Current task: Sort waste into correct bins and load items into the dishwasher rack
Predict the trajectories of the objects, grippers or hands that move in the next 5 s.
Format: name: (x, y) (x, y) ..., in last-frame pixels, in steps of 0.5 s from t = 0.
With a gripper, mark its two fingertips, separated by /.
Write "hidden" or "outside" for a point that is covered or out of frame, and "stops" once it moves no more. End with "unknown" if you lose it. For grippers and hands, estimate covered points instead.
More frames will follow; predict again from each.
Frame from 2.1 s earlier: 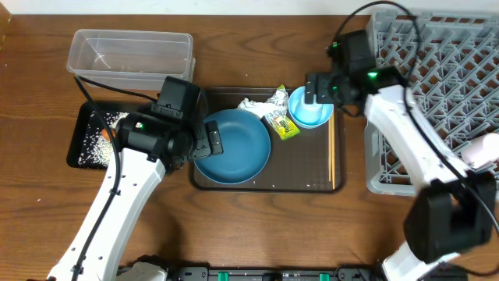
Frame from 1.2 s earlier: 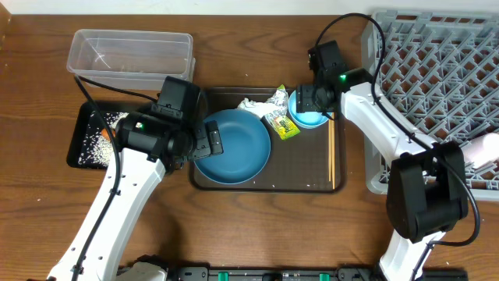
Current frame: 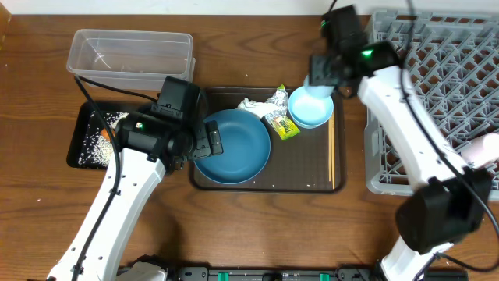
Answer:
light blue cup: (318, 84) (454, 79) hidden hidden hidden hidden hidden hidden hidden hidden hidden
robot's right gripper: (316, 69)/(339, 70) (468, 59)/(493, 72) outside outside outside (466, 67)/(490, 86) (330, 76)/(369, 74) (294, 87)/(333, 77) (283, 103)/(312, 93) (286, 109)/(305, 103) (284, 115)/(303, 109)

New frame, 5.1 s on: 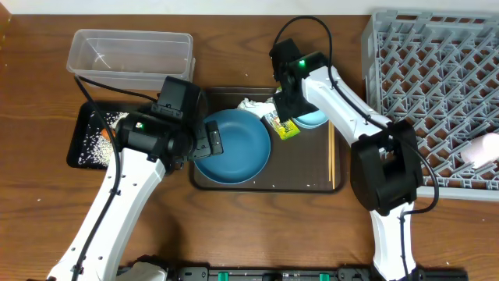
light blue bowl: (310, 106) (311, 107) (312, 107) (346, 87) (401, 53) (473, 31) (462, 30) (461, 37) (475, 47) (481, 57) (483, 66)
robot's right gripper: (284, 115)/(303, 109) (287, 118)/(301, 113) (293, 117)/(297, 116) (294, 97)/(294, 97) (363, 40)/(363, 40) (471, 13)/(471, 13) (463, 17)/(463, 17) (457, 30)/(457, 30) (484, 40)/(484, 40) (492, 48)/(492, 50) outside

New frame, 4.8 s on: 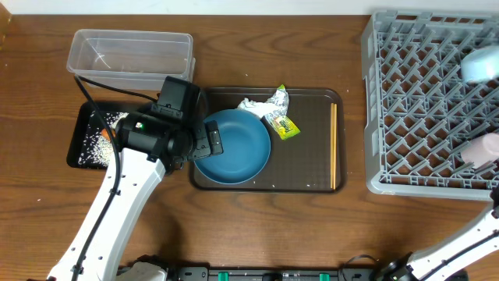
robot's right gripper: outside outside (432, 67)/(462, 98) (335, 74)/(373, 87) (305, 98)/(344, 102) (303, 106)/(341, 109) (300, 116)/(335, 118) (299, 123)/(334, 127) (300, 134)/(334, 138) stops

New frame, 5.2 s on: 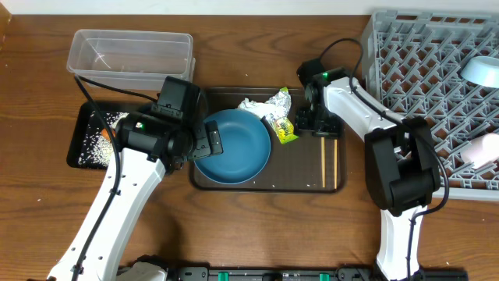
wooden chopstick: (323, 145) (315, 138) (341, 105) (387, 66) (388, 75) (384, 95) stops
wooden chopstick: (335, 146) (335, 146) (335, 146) (335, 146) (335, 146) (335, 146) (335, 146) (337, 142) (350, 108) (362, 75) (396, 62)
robot's right gripper: (302, 135)/(326, 138) (318, 141)/(318, 141) (332, 81)/(332, 81) (402, 54)/(402, 54) (386, 62)/(414, 64) (352, 74)/(381, 78) (319, 122)/(347, 122) (313, 142)/(339, 144) (325, 144)/(325, 144) (340, 82)/(340, 82) (394, 55)/(397, 55)

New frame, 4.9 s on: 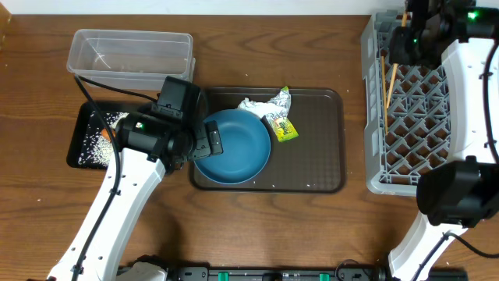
wooden chopstick: (396, 60) (392, 75) (384, 94) stops
dark blue plate: (232, 146) (232, 146) (232, 146) (232, 146) (232, 146) (232, 146) (232, 146) (234, 149) (247, 152) (279, 154) (292, 155)
yellow-green foil wrapper: (281, 115) (281, 115) (281, 115) (281, 115) (281, 115) hidden hidden hidden (282, 111) (283, 104) (283, 101)
robot's right gripper: (396, 54)/(397, 54) (397, 62)/(398, 62) (383, 66)/(405, 68) (298, 91)/(332, 89) (276, 116)/(310, 111) (262, 118)/(296, 113) (254, 152)/(281, 148) (257, 165)/(276, 164) (284, 168)/(294, 168) (337, 145)/(348, 147) (281, 138)/(300, 135)

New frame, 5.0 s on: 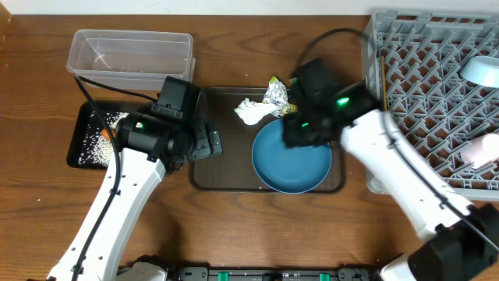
dark blue plate: (292, 155) (292, 155) (296, 156) (301, 156) (308, 151) (343, 116) (392, 67) (402, 46) (414, 33) (431, 56) (435, 84)
robot's right gripper: (281, 138)/(300, 135) (248, 173)/(264, 167) (252, 174)/(265, 169) (255, 173)/(263, 170) (274, 162)/(274, 162) (293, 110)/(293, 110) (389, 50)/(389, 50) (395, 25)/(395, 25) (419, 29)/(419, 29) (432, 52)/(431, 57) (464, 53)/(483, 83)

